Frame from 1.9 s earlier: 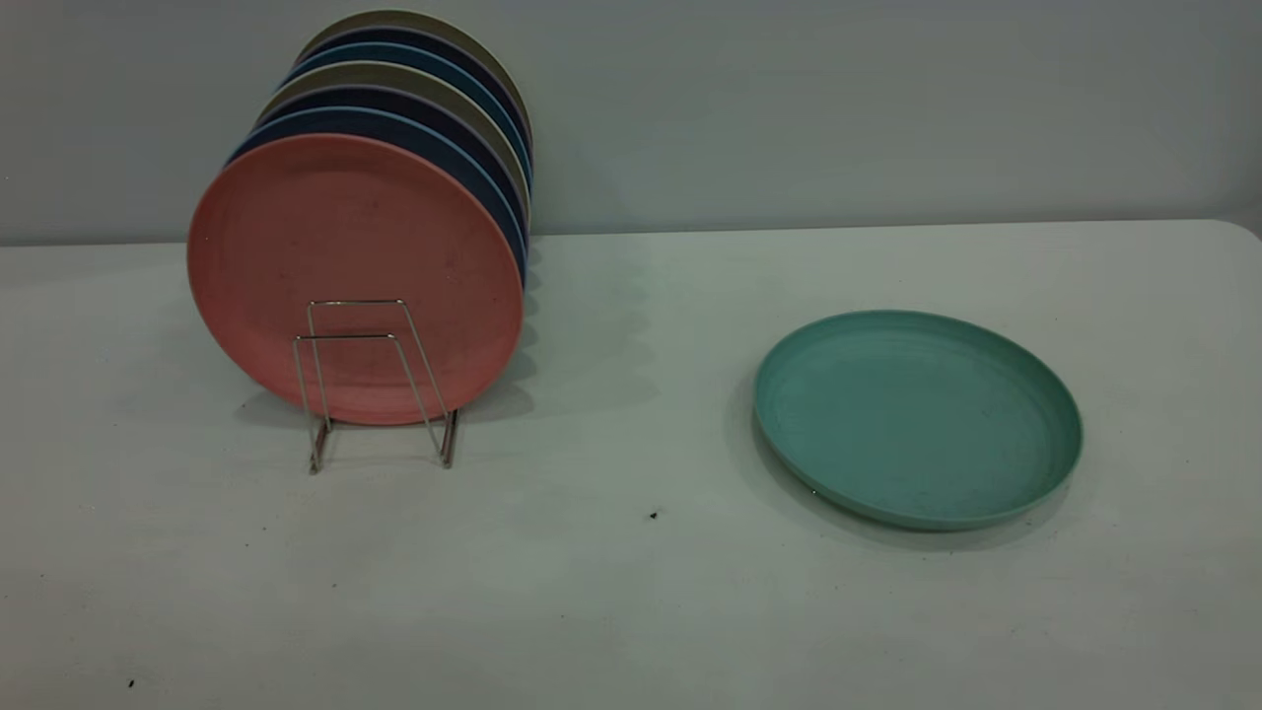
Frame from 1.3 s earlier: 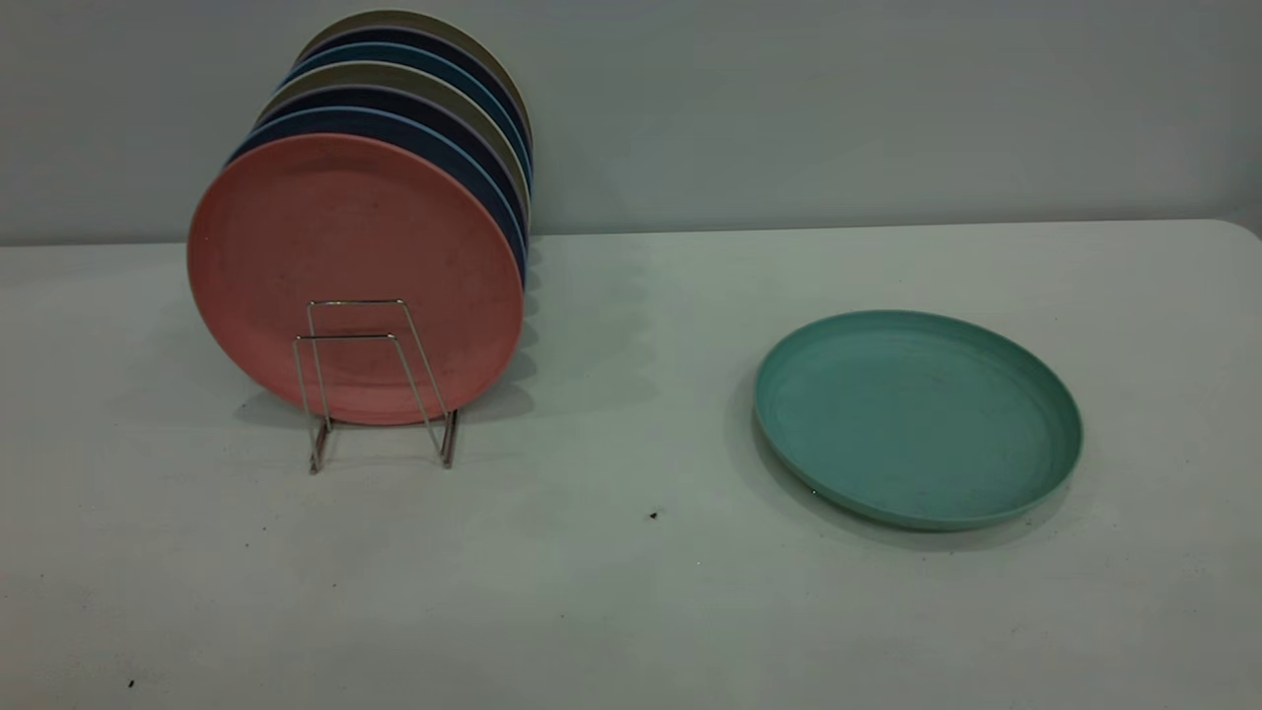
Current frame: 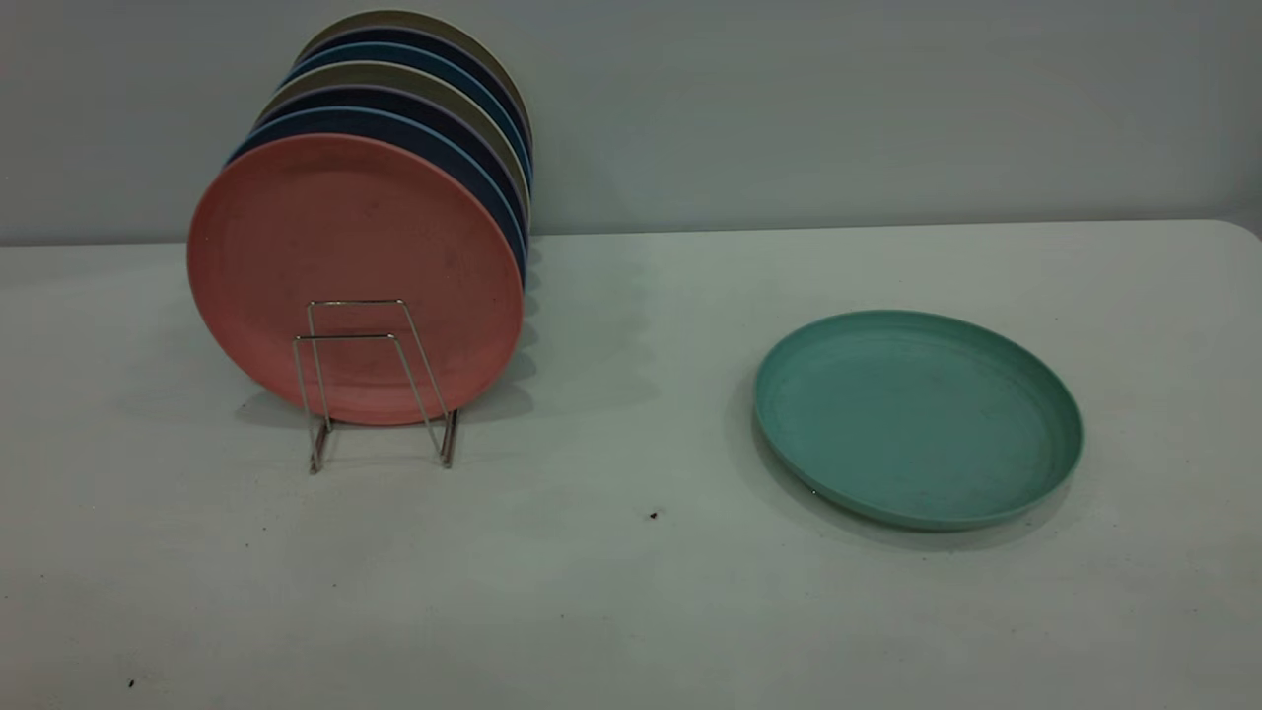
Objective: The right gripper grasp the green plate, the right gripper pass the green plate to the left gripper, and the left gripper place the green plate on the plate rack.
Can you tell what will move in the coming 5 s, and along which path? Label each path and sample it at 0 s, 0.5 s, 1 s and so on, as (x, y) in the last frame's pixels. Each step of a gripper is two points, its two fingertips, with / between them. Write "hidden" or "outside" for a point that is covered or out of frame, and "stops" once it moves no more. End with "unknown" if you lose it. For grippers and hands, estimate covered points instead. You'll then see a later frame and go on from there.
green plate: (919, 418) (919, 418) (919, 418) (919, 418) (919, 418) (919, 418) (919, 418) (917, 412) (911, 395) (905, 378) (852, 379)
robot's left gripper: outside outside outside outside/(2, 116) (172, 210)/(219, 169) (176, 216)/(224, 177) (159, 198)/(211, 161) (156, 195)/(209, 158) (157, 195)/(209, 158) (210, 227)/(253, 189) (350, 261)/(380, 218)
robot's right gripper: outside outside outside (1203, 221)/outside (1000, 262)/(1066, 287) (1133, 305)/(1189, 344) (1063, 366)/(1109, 400) (1036, 394)/(1076, 426) (1003, 421)/(1020, 432) (1036, 425)/(1037, 426) (991, 361)/(992, 361)

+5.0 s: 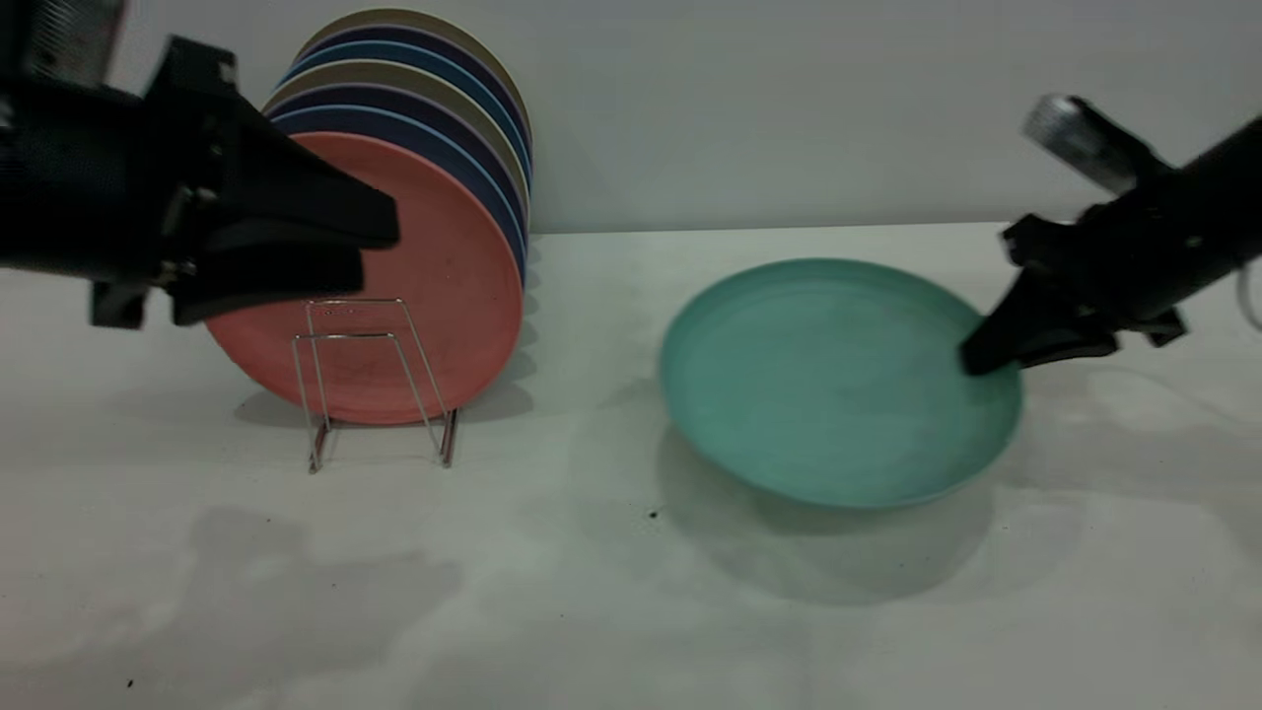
green plate: (840, 383) (707, 341) (548, 316) (491, 349) (436, 352) (356, 263) (243, 116) (273, 120) (288, 179) (305, 231) (322, 280)
robot's left gripper: (358, 268)/(388, 226) (399, 313)/(427, 271) (399, 313)/(427, 272) (404, 302)/(414, 288) (366, 326)/(379, 319) (304, 205)/(308, 213) (257, 7)/(255, 24) (288, 3)/(285, 21) (307, 79)/(304, 94) (315, 165)/(313, 180) (326, 222)/(324, 236)
robot's right gripper: (976, 362)/(978, 363) (848, 309)/(849, 310) (720, 292)/(722, 294) (672, 260)/(691, 277) (723, 259)/(771, 306) (928, 242)/(966, 284) (963, 243)/(1002, 285) (966, 249)/(1006, 291) (970, 257)/(1010, 297) stops

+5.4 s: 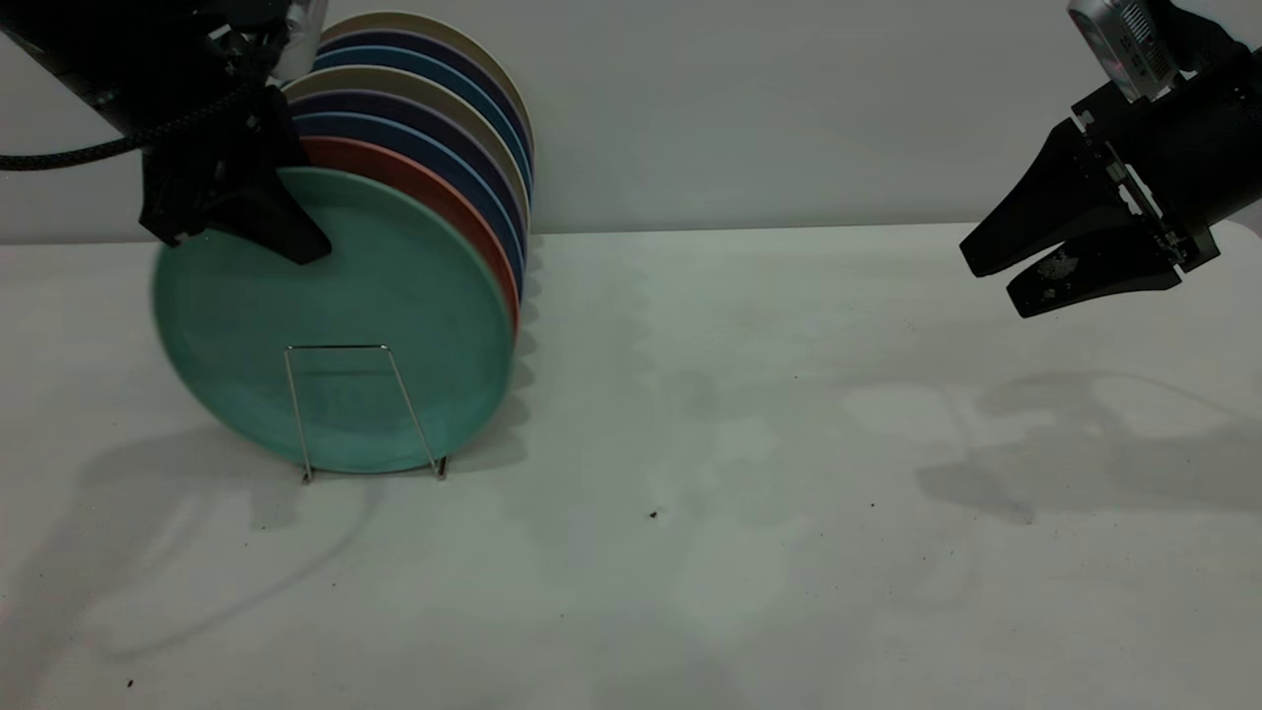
robot's left gripper: (329, 216)/(321, 250) (321, 218)/(303, 278) (289, 173)/(262, 234) (204, 104)/(193, 160) outside/(29, 32) outside outside outside outside outside outside
robot's right gripper: (972, 260)/(1012, 300) (972, 261)/(1012, 300) (973, 263)/(1015, 302) (975, 265)/(1017, 304) (1055, 345)/(1116, 378) (1149, 231)/(1240, 224) outside outside outside outside outside

